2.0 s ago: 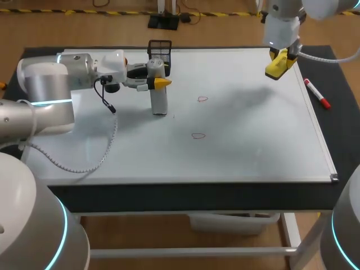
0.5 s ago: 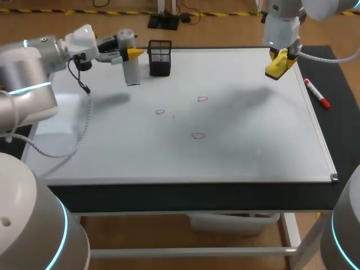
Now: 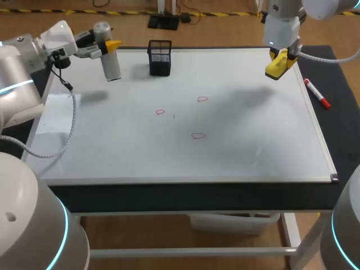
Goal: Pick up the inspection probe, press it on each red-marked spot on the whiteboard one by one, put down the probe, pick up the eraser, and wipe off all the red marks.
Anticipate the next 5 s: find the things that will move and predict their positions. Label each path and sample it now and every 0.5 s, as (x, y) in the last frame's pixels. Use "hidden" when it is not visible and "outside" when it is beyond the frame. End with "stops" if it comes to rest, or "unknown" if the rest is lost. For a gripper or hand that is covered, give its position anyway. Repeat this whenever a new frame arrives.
grey inspection probe: (107, 52) (97, 54) (91, 54) stops
yellow whiteboard eraser: (280, 64) (280, 64) (280, 64) (273, 66) (252, 72) (226, 76) (199, 83) (174, 95) (158, 103) (148, 109) (151, 110)
robot's left gripper: (111, 35) (100, 37) (94, 37) stops
robot's right gripper: (283, 62) (283, 63) (283, 63) (275, 64) (255, 69) (227, 75) (199, 82) (173, 92) (156, 101) (148, 106) (151, 108)

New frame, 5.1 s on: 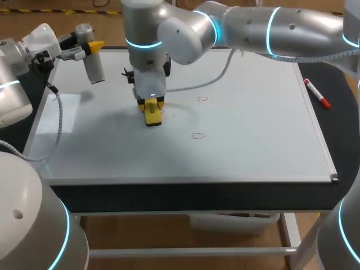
grey inspection probe: (91, 54) (91, 54) (91, 54) (91, 54) (91, 54) (91, 54) (91, 54) (91, 54) (91, 54) (96, 55) (102, 57)
yellow whiteboard eraser: (152, 110) (158, 109) (167, 108) (172, 104) (191, 92) (219, 85) (247, 83) (272, 84) (277, 85) stops
robot's left gripper: (94, 37) (94, 37) (94, 37) (94, 37) (94, 37) (94, 37) (94, 37) (94, 37) (94, 37) (94, 37) (101, 39)
robot's right gripper: (152, 108) (158, 108) (169, 107) (172, 103) (190, 91) (219, 80) (251, 80) (274, 82) (280, 83) stops

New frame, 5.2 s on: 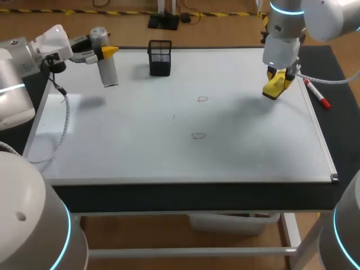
grey inspection probe: (105, 57) (129, 64) (150, 67) (172, 69) (188, 71) (200, 71) (201, 72) (202, 73) stops
robot's left gripper: (109, 41) (135, 49) (159, 54) (181, 54) (198, 57) (209, 57) (211, 59) (211, 61) stops

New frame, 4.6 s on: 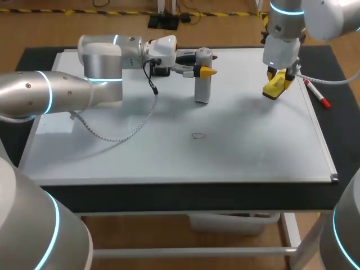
grey inspection probe: (203, 75) (203, 75) (202, 73) (192, 61) (161, 57) (129, 57) (116, 59) (107, 60) (98, 62) stops
yellow whiteboard eraser: (277, 85) (277, 85) (277, 85) (277, 85) (277, 85) (277, 85) (269, 85) (259, 85) (250, 84) (219, 87) (201, 93)
robot's left gripper: (212, 63) (212, 63) (211, 60) (200, 48) (168, 43) (133, 41) (107, 45) (103, 46) stops
robot's right gripper: (280, 83) (280, 83) (280, 83) (280, 83) (280, 83) (280, 83) (280, 83) (276, 82) (251, 82) (219, 84) (201, 91)

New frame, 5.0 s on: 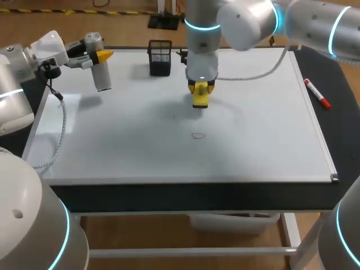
grey inspection probe: (98, 62) (98, 62) (98, 62) (98, 62) (98, 62) (98, 62) (98, 62) (98, 62) (98, 62) (101, 64) (106, 67)
yellow whiteboard eraser: (201, 93) (197, 96) (195, 98) (199, 98) (207, 98) (216, 95) (231, 91) (252, 87) (273, 83) (282, 82) (282, 82)
robot's right gripper: (201, 91) (196, 92) (195, 96) (200, 96) (207, 97) (215, 94) (231, 84) (260, 76) (282, 79) (285, 80) (285, 80)

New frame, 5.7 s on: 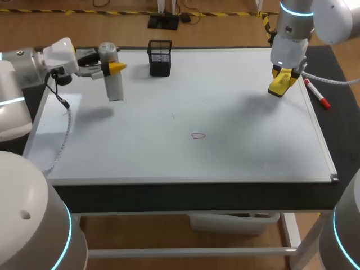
grey inspection probe: (112, 72) (134, 87) (155, 100) (171, 105) (185, 108) (194, 110) (197, 111) (198, 111) (198, 111) (198, 110) (187, 93)
robot's left gripper: (118, 56) (141, 74) (164, 87) (182, 91) (195, 95) (204, 97) (207, 98) (208, 99) (209, 99) (208, 98) (196, 79)

